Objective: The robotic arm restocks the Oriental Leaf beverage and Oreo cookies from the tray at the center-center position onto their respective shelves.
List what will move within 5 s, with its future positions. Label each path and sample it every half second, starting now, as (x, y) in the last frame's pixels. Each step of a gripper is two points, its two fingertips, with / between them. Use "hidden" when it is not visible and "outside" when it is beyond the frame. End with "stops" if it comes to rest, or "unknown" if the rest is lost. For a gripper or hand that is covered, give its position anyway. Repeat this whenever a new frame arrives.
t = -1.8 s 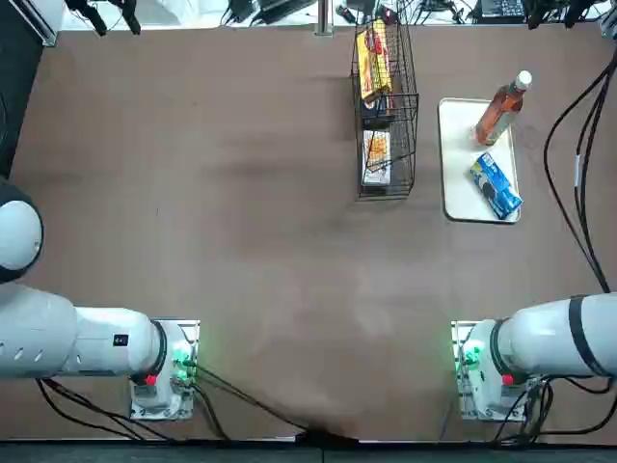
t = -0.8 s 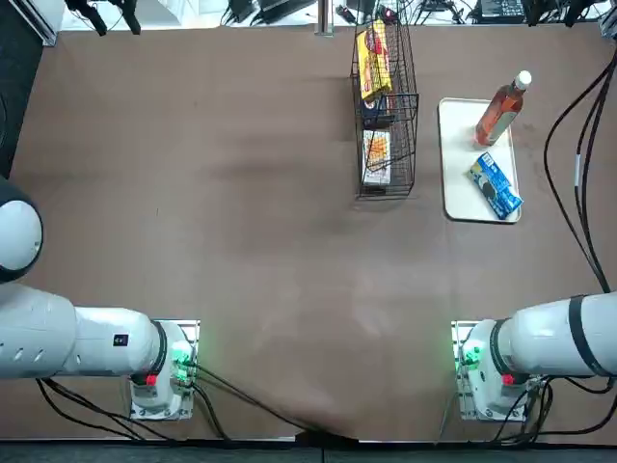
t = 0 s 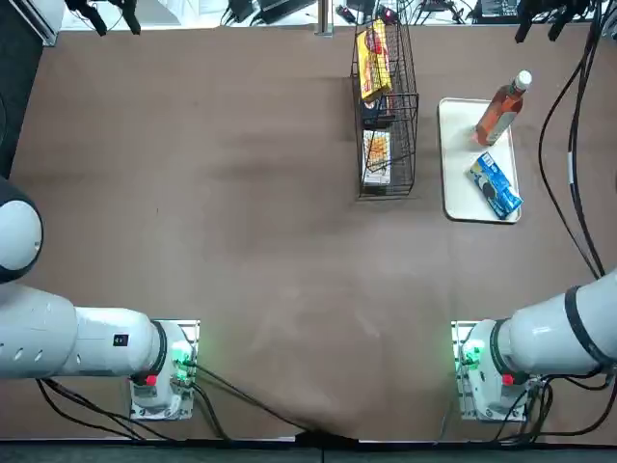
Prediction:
right gripper: (519, 41)/(551, 40) (515, 41)/(546, 36) (513, 51)/(543, 47) (512, 62)/(540, 59) (509, 71)/(537, 69) (507, 81)/(534, 80) (507, 87)/(533, 86) (505, 89)/(531, 89) (504, 92)/(529, 91) (504, 94)/(527, 93) (505, 95)/(525, 94)

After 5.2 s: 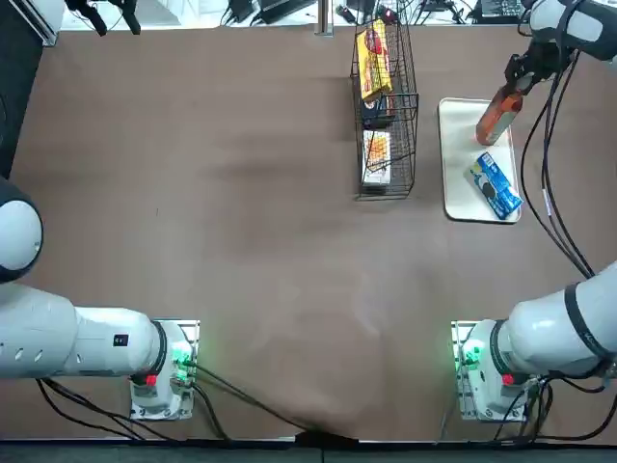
amber tea bottle with white cap: (501, 111) (496, 99) (490, 86) (485, 72) (479, 55) (468, 53) (457, 50) (443, 57) (428, 66) (416, 76) (406, 86)
right gripper: (505, 95)/(524, 95) (502, 79)/(520, 82) (498, 64)/(516, 69) (496, 46)/(513, 54) (497, 25)/(513, 36) (491, 22)/(506, 34) (484, 18)/(499, 32) (469, 26)/(484, 41) (453, 37)/(468, 51) (441, 46)/(454, 63) (429, 57)/(442, 75)

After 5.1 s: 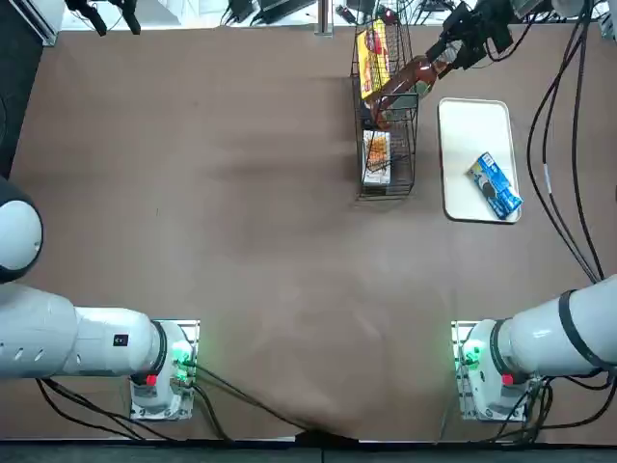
amber tea bottle with white cap: (405, 88) (398, 95) (395, 98) (394, 99) (390, 103) (391, 104) (391, 104) (391, 104) (395, 107) stops
right gripper: (427, 59)/(440, 77) (419, 68)/(433, 84) (414, 72)/(428, 89) (413, 73)/(427, 90) (408, 78)/(422, 94) (408, 76)/(423, 93) (411, 62)/(428, 84) (416, 56)/(433, 78) (436, 36)/(452, 60) (453, 33)/(470, 59) (469, 54)/(489, 71)

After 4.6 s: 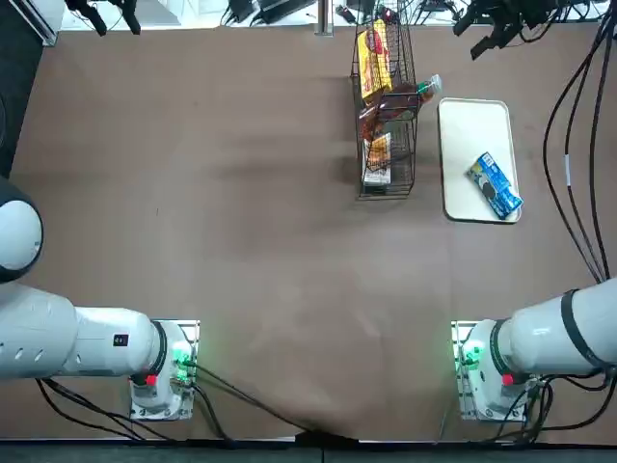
right gripper: (456, 34)/(473, 59) (471, 57)/(492, 74) (484, 84)/(508, 90) (488, 114)/(511, 108) (484, 141)/(505, 128) (481, 160)/(499, 144) (480, 169)/(498, 151) (482, 175)/(500, 157) (483, 180)/(501, 163) (484, 184)/(500, 171) (485, 188)/(500, 176)

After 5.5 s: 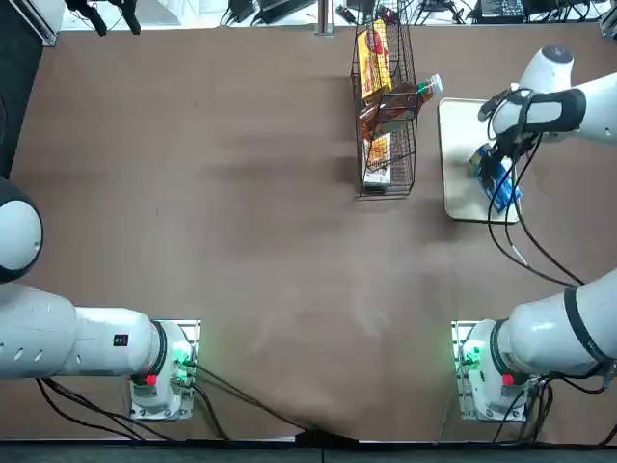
blue Oreo cookie box: (496, 178) (506, 119) (501, 71) (489, 32) (478, 14) (447, 3) (427, 9) (408, 14) (394, 18) stops
right gripper: (484, 179)/(500, 167) (494, 123)/(511, 109) (489, 73)/(509, 59) (477, 28)/(502, 18) (464, 5)/(492, 0) outside outside outside outside outside outside

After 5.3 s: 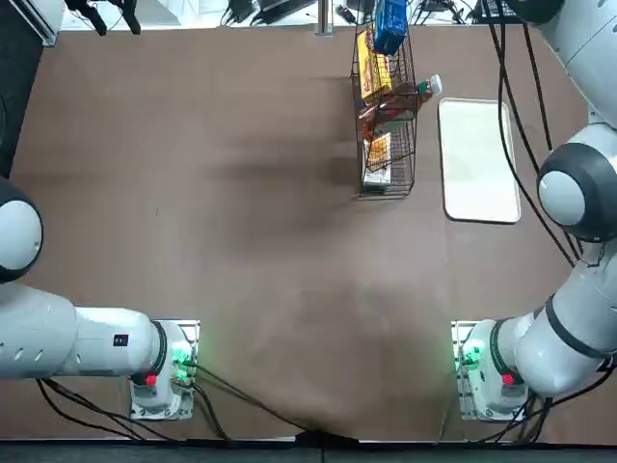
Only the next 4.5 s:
blue Oreo cookie box: (390, 18) (389, 16) (389, 15) (390, 16) (394, 21) (394, 24) (394, 26) (389, 33) (384, 41) (384, 41)
right gripper: outside outside outside outside (379, 10)/(409, 12) (379, 12)/(409, 14) (376, 14)/(410, 16) (369, 12)/(409, 14) (362, 9)/(408, 12) outside

